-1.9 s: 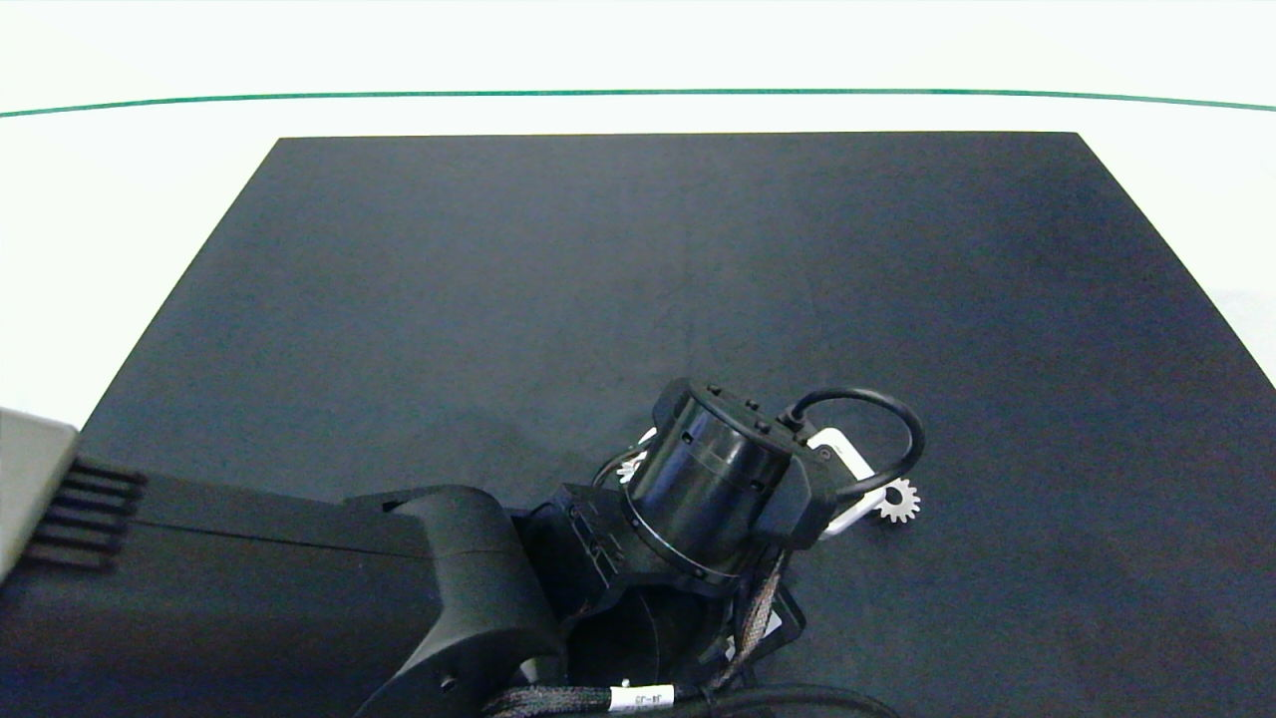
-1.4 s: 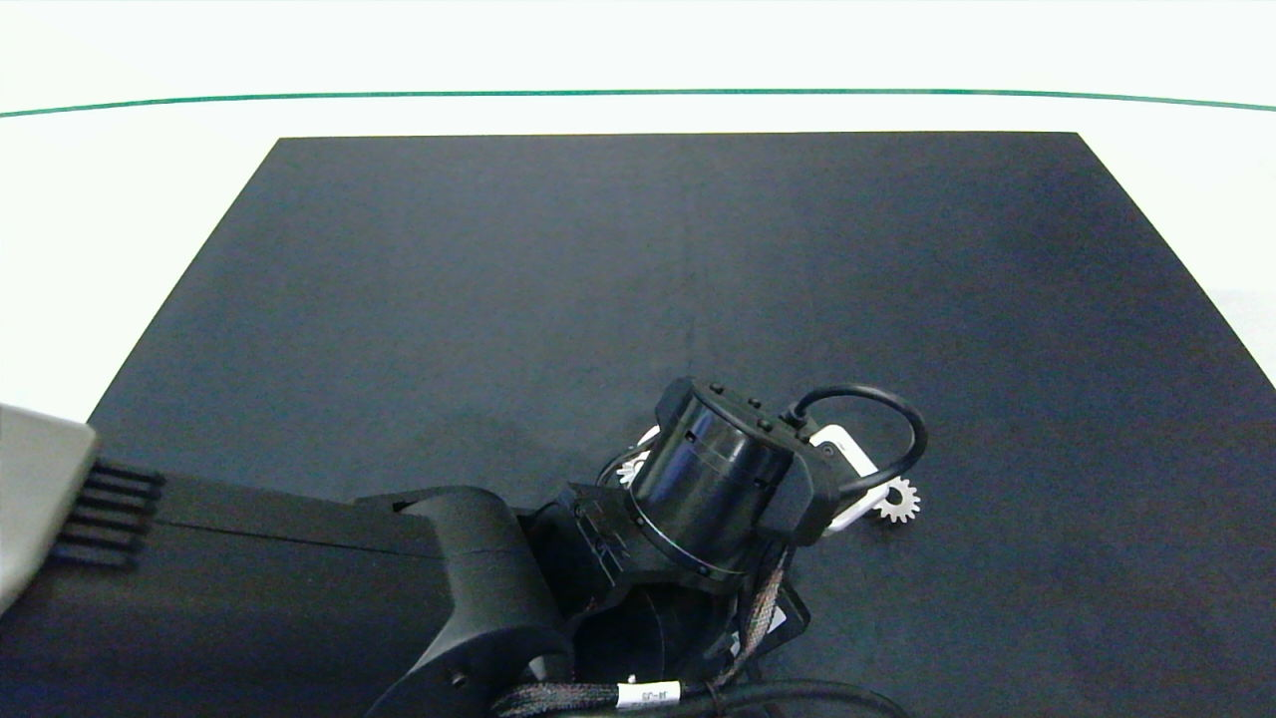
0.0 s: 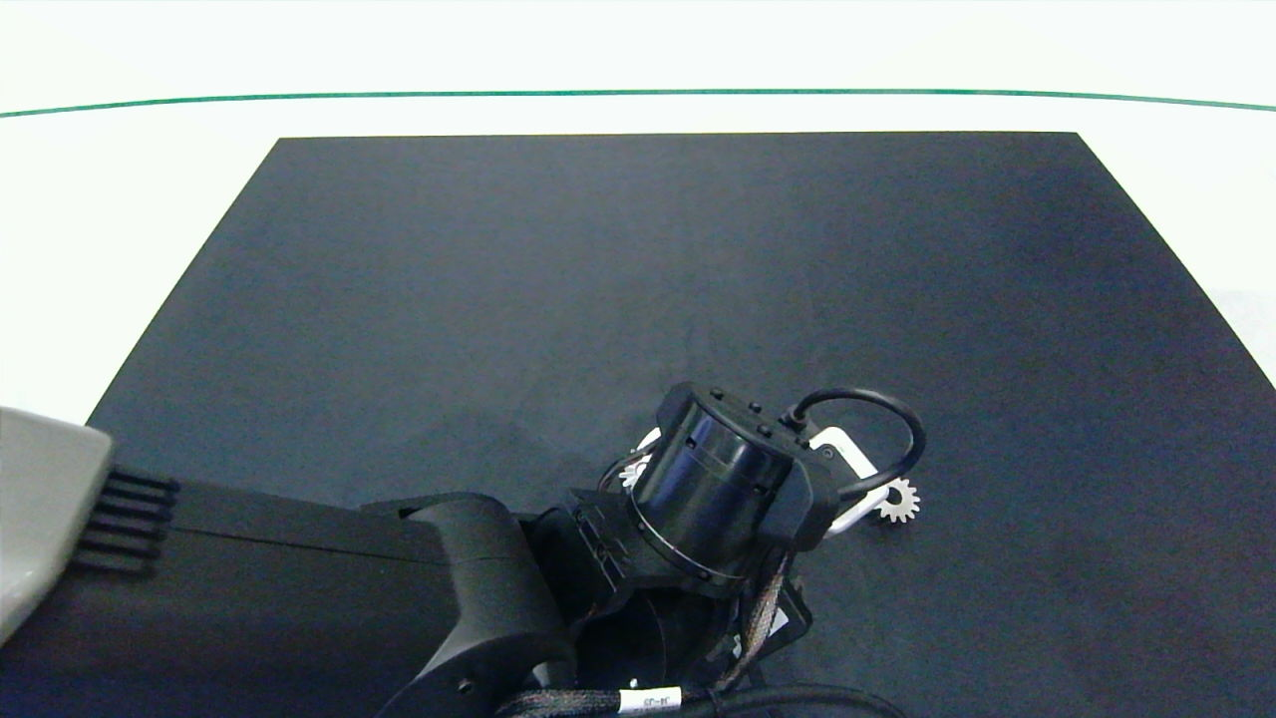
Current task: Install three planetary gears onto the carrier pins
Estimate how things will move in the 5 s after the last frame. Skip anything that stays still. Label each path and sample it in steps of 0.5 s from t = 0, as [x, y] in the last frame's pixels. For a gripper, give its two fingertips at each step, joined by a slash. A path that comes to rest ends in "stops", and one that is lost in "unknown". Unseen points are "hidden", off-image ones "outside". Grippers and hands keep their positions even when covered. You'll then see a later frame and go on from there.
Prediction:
robot's left gripper: [725, 481]/[802, 601] [574, 403]/[661, 505] [291, 434]/[408, 526] [233, 422]/[363, 515] stops
robot's right gripper: outside outside [1219, 660]/outside [982, 595]/[1072, 522] [932, 573]/[1017, 504] [900, 539]/[984, 478] [864, 533]/[946, 474] [861, 518]/[935, 466] [864, 515]/[926, 472] [864, 507]/[912, 473] [869, 506]/[904, 481]

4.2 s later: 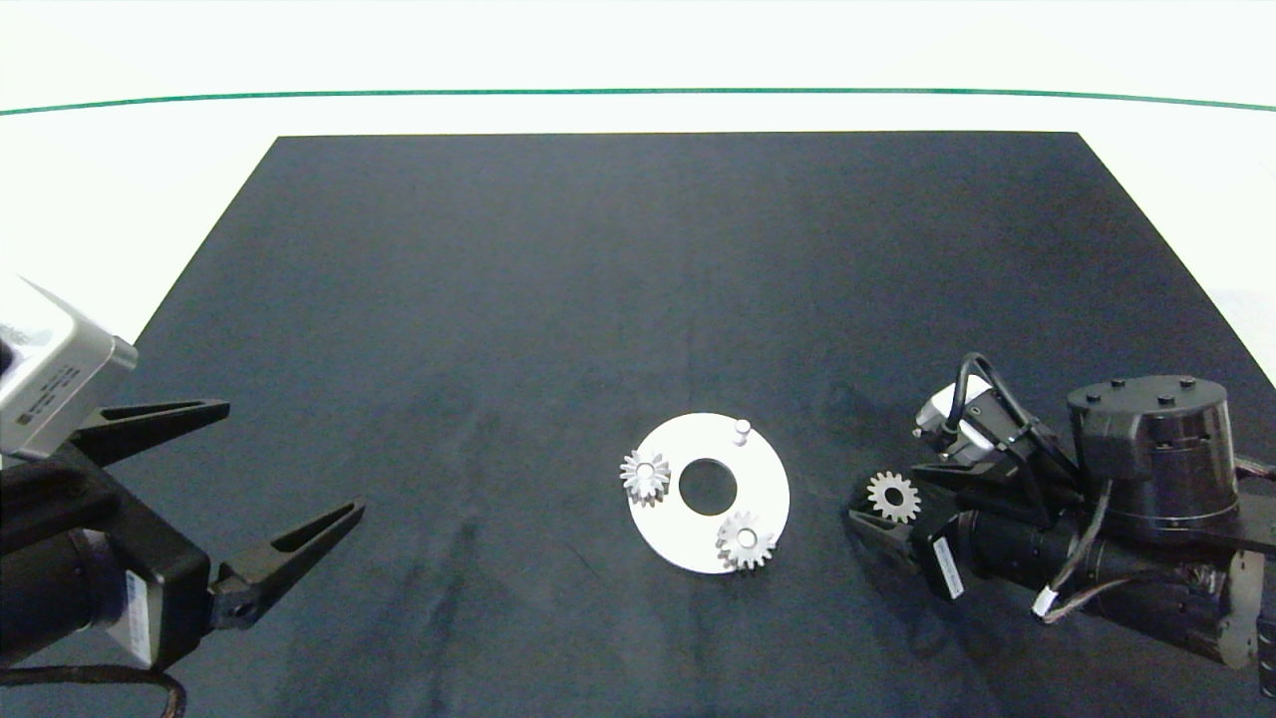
small silver gear: [893, 499] [893, 499] [893, 499] [893, 499] [892, 488] [889, 473] [855, 425] [812, 402] [775, 409] [759, 414] [753, 415]
robot's right gripper: [862, 510]/[919, 470] [866, 506]/[909, 476] [870, 504]/[901, 482] [878, 499]/[895, 487] [883, 495]/[890, 490] [879, 473]/[884, 469] [845, 427]/[850, 424] [805, 393]/[811, 390] [766, 409]/[772, 405] [752, 414]/[757, 410] [749, 415]/[754, 411]

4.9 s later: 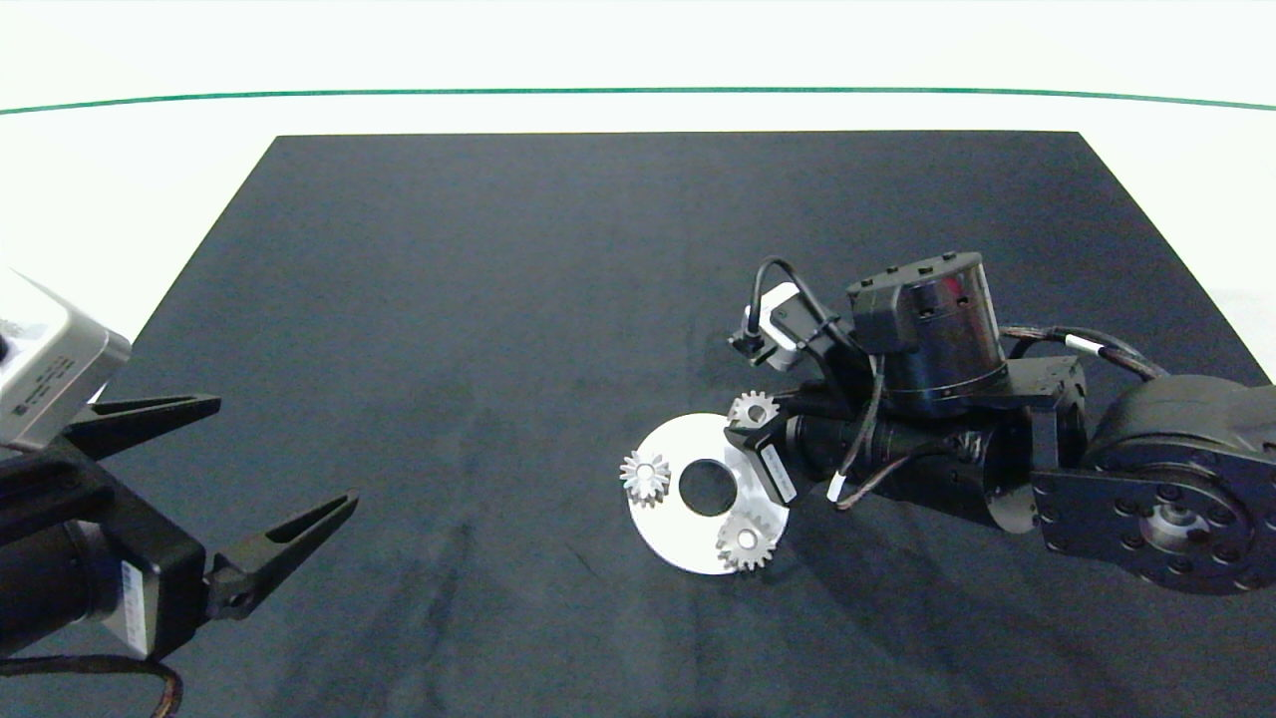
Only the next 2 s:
robot's right gripper: [749, 415]/[754, 411] [749, 417]/[753, 413] [744, 416]/[749, 412] [741, 420]/[746, 416] [703, 451]/[785, 389]

